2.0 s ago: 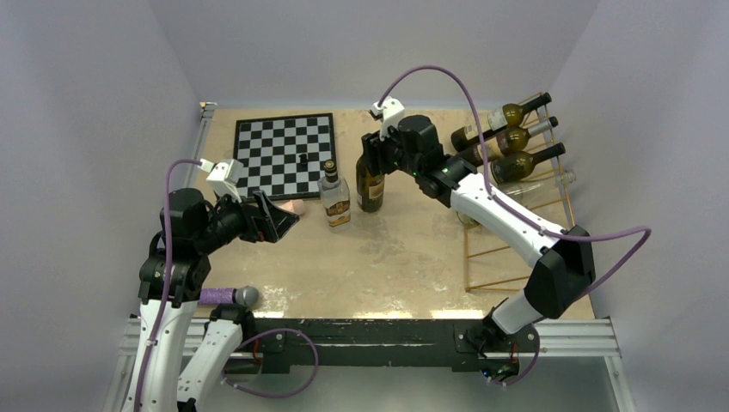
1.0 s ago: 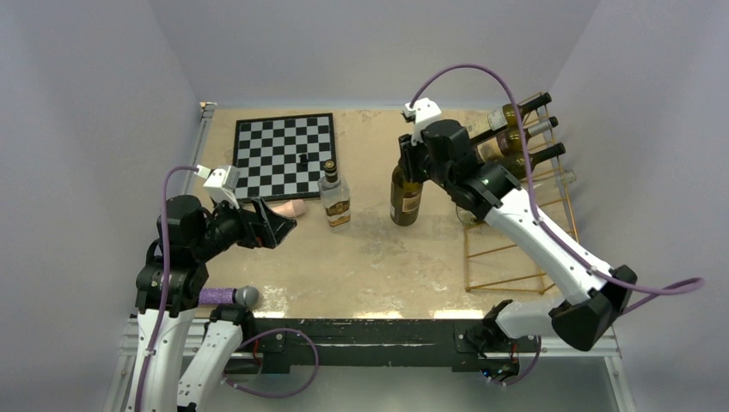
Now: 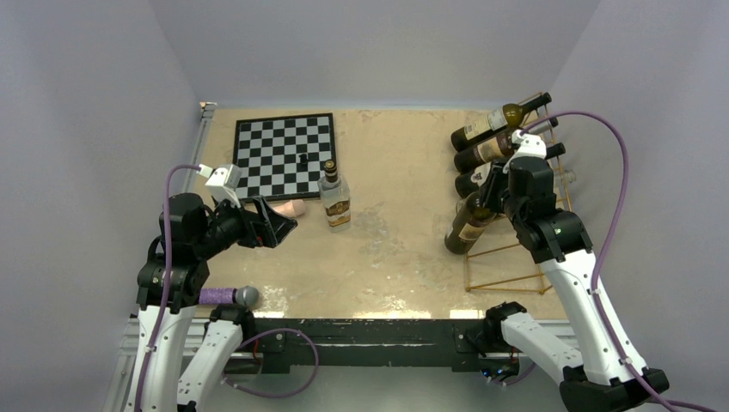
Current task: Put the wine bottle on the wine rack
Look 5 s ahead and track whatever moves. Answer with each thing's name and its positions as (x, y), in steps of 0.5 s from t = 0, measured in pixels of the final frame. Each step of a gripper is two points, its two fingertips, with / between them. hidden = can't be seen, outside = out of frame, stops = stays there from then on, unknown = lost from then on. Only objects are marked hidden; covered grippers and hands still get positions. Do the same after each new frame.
dark green wine bottle: (472, 221) (482, 221) (488, 222) (493, 225) (499, 228) (504, 228) stops
robot's left gripper: (267, 217)/(295, 221) (267, 217)/(295, 221) (267, 218)/(295, 221) (267, 218)/(295, 221) (270, 218)/(298, 222) (271, 218)/(298, 222) (272, 218)/(299, 223) (290, 215)/(309, 232) (277, 214)/(302, 224) (270, 218)/(298, 226) (268, 217)/(296, 225)
robot's right gripper: (485, 188)/(496, 189) (501, 191)/(511, 194) (509, 191)/(519, 195) (512, 197)/(530, 208) (520, 200)/(540, 216) (516, 207)/(544, 229) (509, 201)/(542, 221) (428, 198)/(458, 193) (351, 186)/(375, 167) (321, 179)/(339, 164) (328, 174)/(336, 168)

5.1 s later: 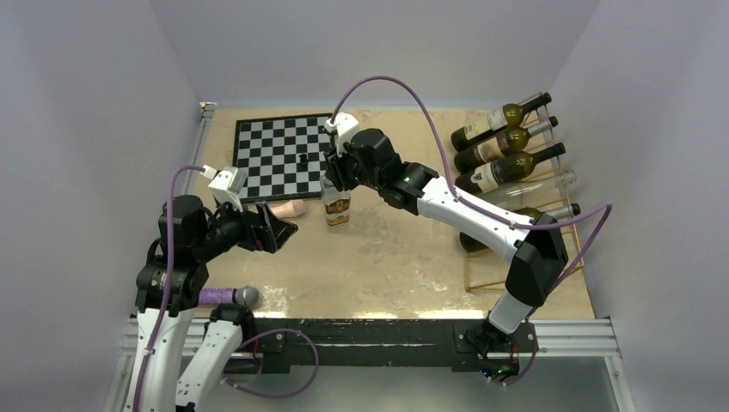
clear bottle with gold label: (336, 199) (381, 209) (442, 247) (469, 248) (484, 250) (488, 251) (496, 258) (503, 263) stops
robot's right gripper: (328, 174)/(337, 167) (368, 183)/(378, 178) (440, 211)/(452, 209) (480, 221)/(492, 221) (496, 224)/(509, 225) (504, 221)/(517, 224) (525, 227)/(535, 234) (539, 239)/(547, 248) (540, 250)/(548, 262) (535, 251)/(554, 278) (544, 241)/(571, 268)

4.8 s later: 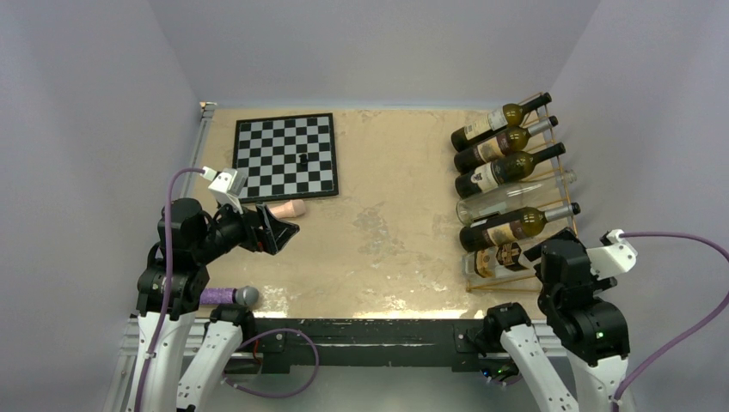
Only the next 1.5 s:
robot's left gripper: (270, 216)/(297, 225) (269, 217)/(297, 225) (249, 213)/(282, 216) (245, 212)/(278, 213)
robot's right gripper: (543, 244)/(569, 272) (533, 226)/(568, 246) (514, 230)/(554, 232) (512, 231)/(552, 228)

